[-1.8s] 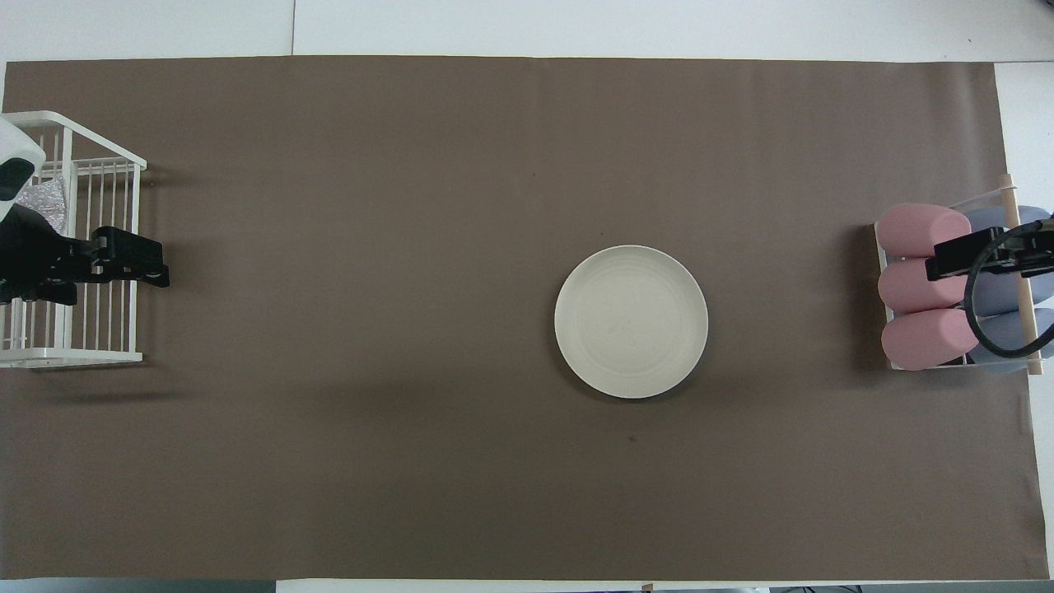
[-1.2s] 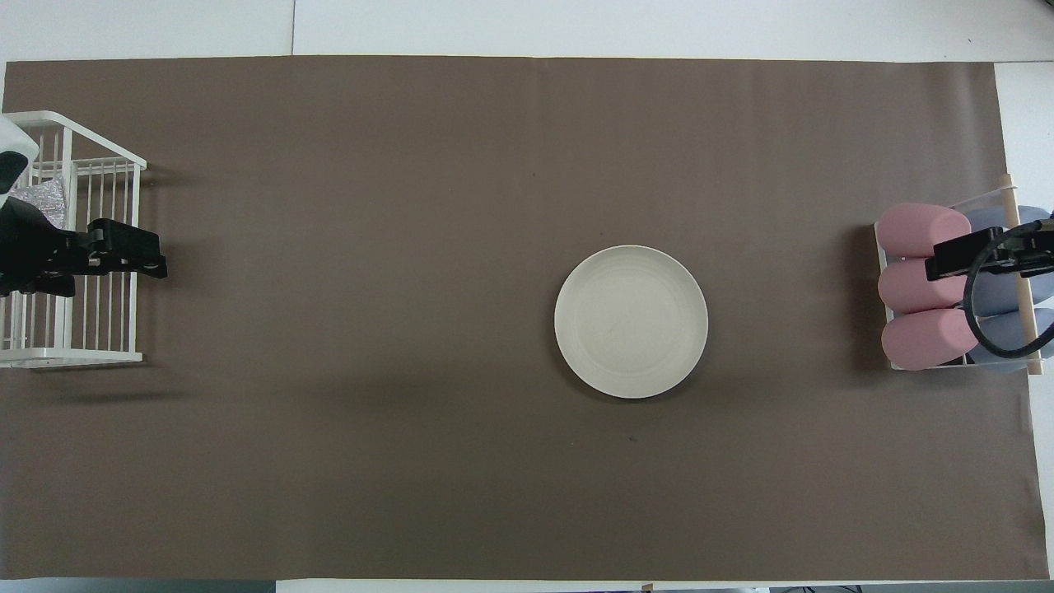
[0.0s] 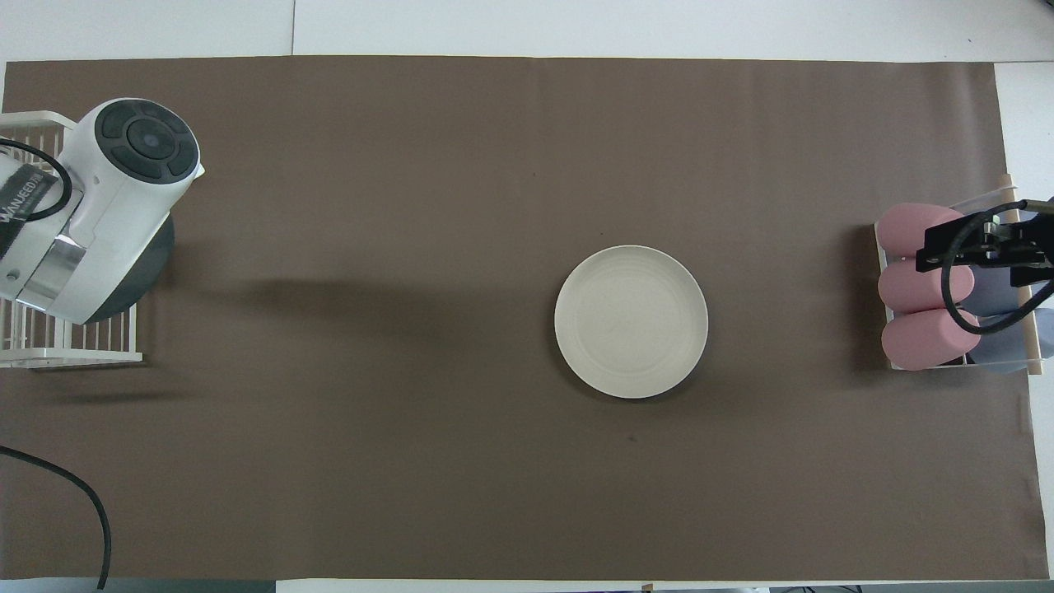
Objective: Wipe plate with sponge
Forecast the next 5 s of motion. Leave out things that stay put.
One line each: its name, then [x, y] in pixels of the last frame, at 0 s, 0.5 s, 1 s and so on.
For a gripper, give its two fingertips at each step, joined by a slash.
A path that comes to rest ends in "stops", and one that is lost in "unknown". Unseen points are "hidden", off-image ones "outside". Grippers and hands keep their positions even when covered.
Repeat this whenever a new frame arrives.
silver mesh sponge: hidden hidden hidden hidden hidden [157, 240] [256, 240] [342, 289] [412, 346] [430, 356] [430, 355]
robot's left gripper: [117, 233]/[25, 220] [81, 219]/outside [67, 215]/[11, 209] [47, 209]/[45, 209] [49, 198]/[47, 199] [149, 214]/[147, 214] [223, 205]/[221, 207] [310, 276]/[309, 278] [378, 333]/[378, 333] [398, 343]/[398, 343] [397, 342]/[397, 343]
robot's right gripper: [1014, 273]/[924, 260] [953, 287]/[870, 250] [884, 302]/[807, 253] [844, 306]/[772, 248] [827, 312]/[761, 248] [808, 320]/[751, 247] [707, 329]/[677, 239] [587, 334]/[569, 246] [500, 355]/[487, 271] [460, 392]/[464, 311] [458, 412]/[459, 332]

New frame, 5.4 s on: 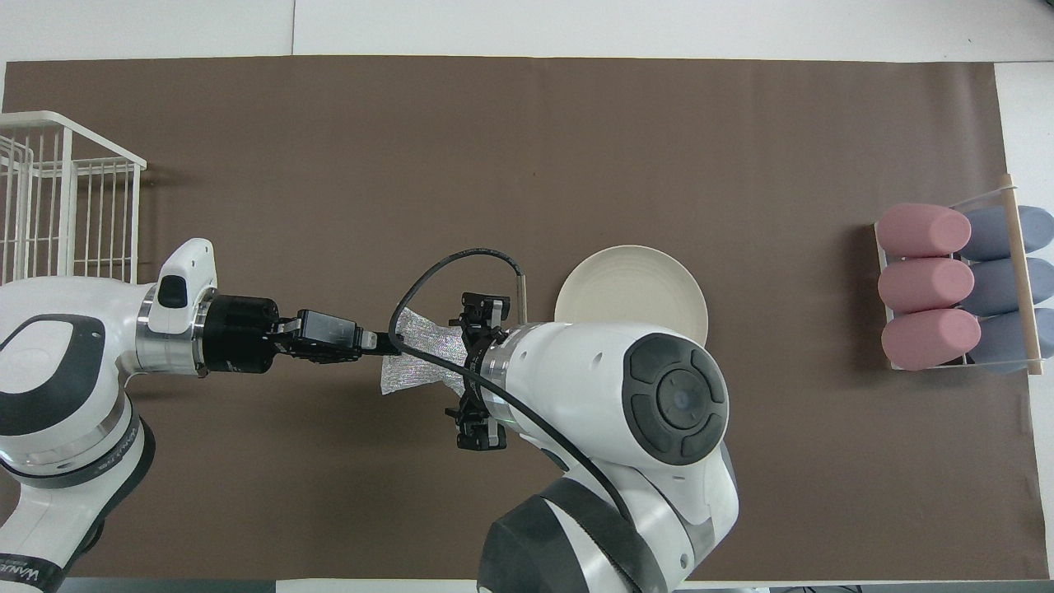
silver mesh sponge: [430, 354] [430, 354] [425, 354] [426, 354] [491, 347] [561, 344] [590, 349] [635, 338] [625, 338] [595, 348] [640, 330]
robot's left gripper: [396, 342]/[396, 342] [396, 342]/[396, 342] [396, 342]/[396, 343] [395, 340]/[396, 345] [377, 332]/[379, 351] [354, 359]/[342, 370] [325, 376]/[296, 379] [309, 374]/[276, 376] [308, 370]/[274, 374] [301, 367]/[265, 369] [300, 361]/[262, 369]
robot's right gripper: [455, 406]/[458, 326] [453, 394]/[456, 323] [440, 367]/[441, 347] [440, 359]/[441, 352] [503, 346]/[501, 339] [592, 336]/[590, 331] [613, 344]/[611, 340] [657, 319]/[654, 314] [651, 321]/[649, 317] [605, 341]/[603, 336] [663, 311]/[660, 307]

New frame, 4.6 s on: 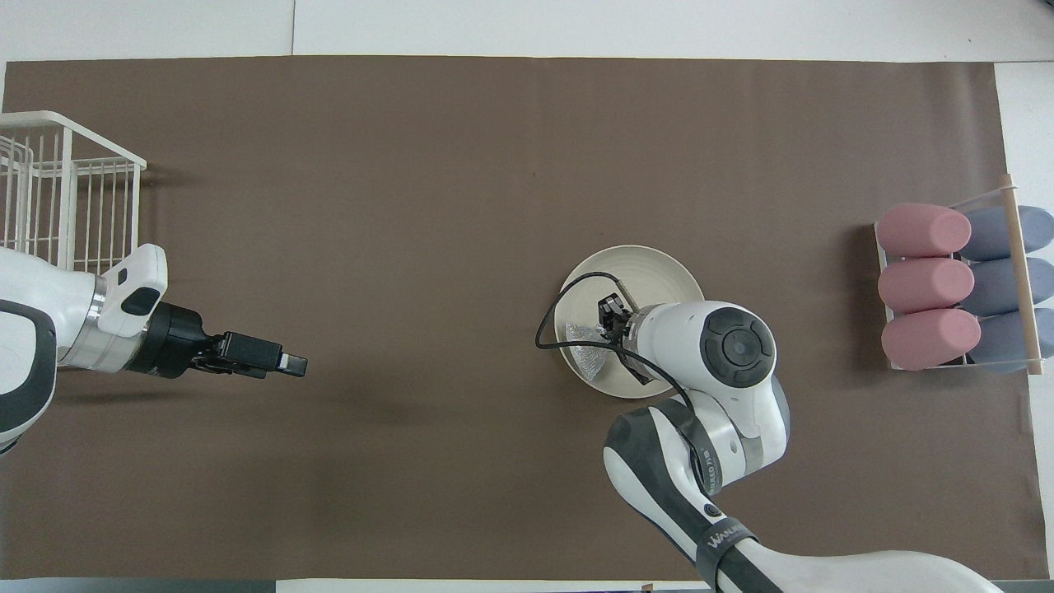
silver mesh sponge: [593, 349] [647, 328] [608, 345] [562, 347] [508, 344] [471, 357] hidden hidden hidden hidden [468, 359]
robot's left gripper: [300, 366]/[264, 369] [301, 360]/[262, 369] [306, 356]/[267, 367] [306, 354]/[266, 366] [322, 347]/[284, 360] [353, 332]/[339, 348] [399, 325]/[392, 343] [444, 328]/[431, 343] [460, 336]/[447, 351] [461, 350]/[460, 351] [459, 349]/[458, 350]
robot's right gripper: [609, 338]/[607, 334] [662, 312]/[659, 308] [603, 342]/[600, 337] [588, 336]/[587, 331] [522, 344]/[522, 338] [498, 357]/[497, 350] [498, 356]/[497, 349] [498, 356]/[497, 349] [498, 356]/[497, 349] [498, 356]/[497, 349] [501, 368]/[495, 336]

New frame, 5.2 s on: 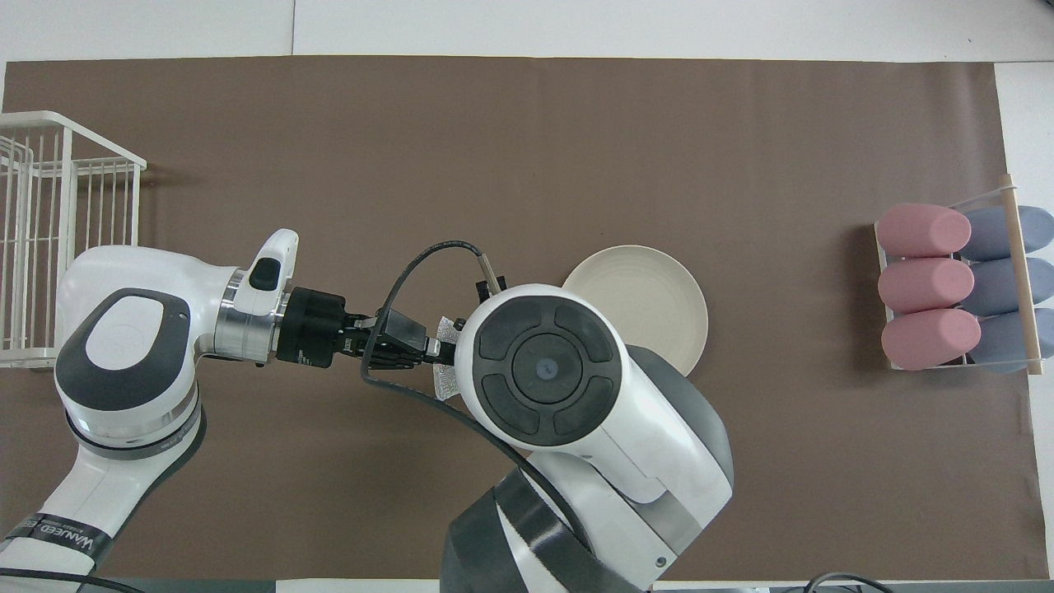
silver mesh sponge: [468, 359] [452, 358] [422, 364] [270, 372] [137, 337] [20, 226] hidden hidden hidden hidden hidden
robot's left gripper: [457, 352]/[456, 353] [433, 350]/[431, 351] [421, 349]/[417, 350] [274, 364]/[270, 364] [156, 320]/[153, 319] [51, 239]/[47, 238] [34, 221]/[29, 220] [54, 227]/[42, 225] [92, 227]/[14, 215] [104, 223]/[17, 219] [120, 207]/[25, 221]
robot's right gripper: [511, 378]/[497, 325] [693, 346]/[622, 298] [875, 322]/[783, 312] [937, 302]/[848, 308] [970, 295]/[881, 305] [966, 290]/[878, 300] [966, 277]/[878, 287] [1012, 264]/[922, 272] [1023, 249]/[932, 258] stops

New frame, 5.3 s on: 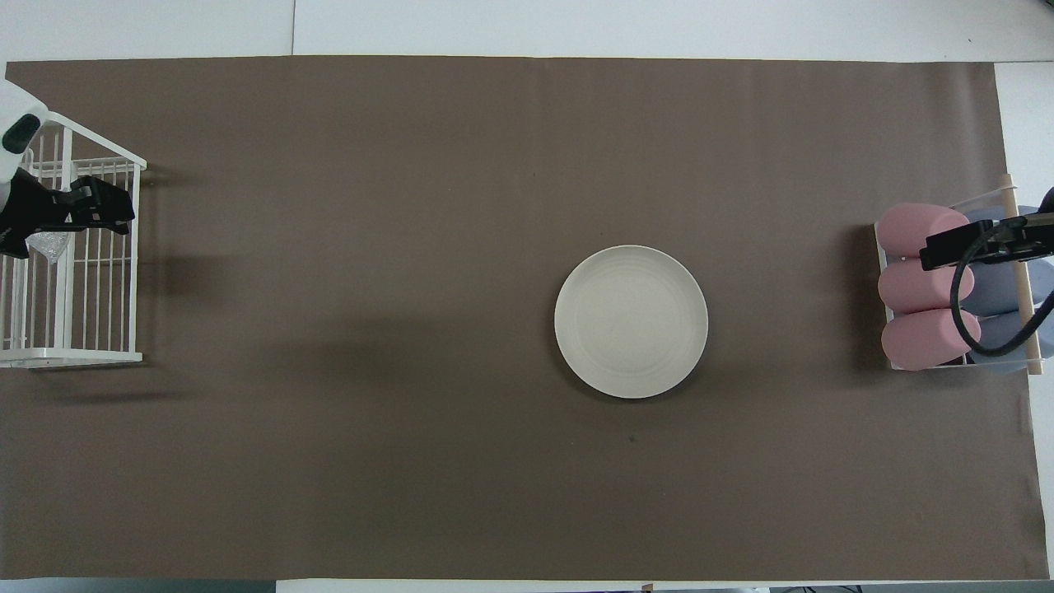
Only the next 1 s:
robot's left gripper: [115, 225]/[21, 248] [120, 288]/[28, 308] [164, 283]/[80, 300]

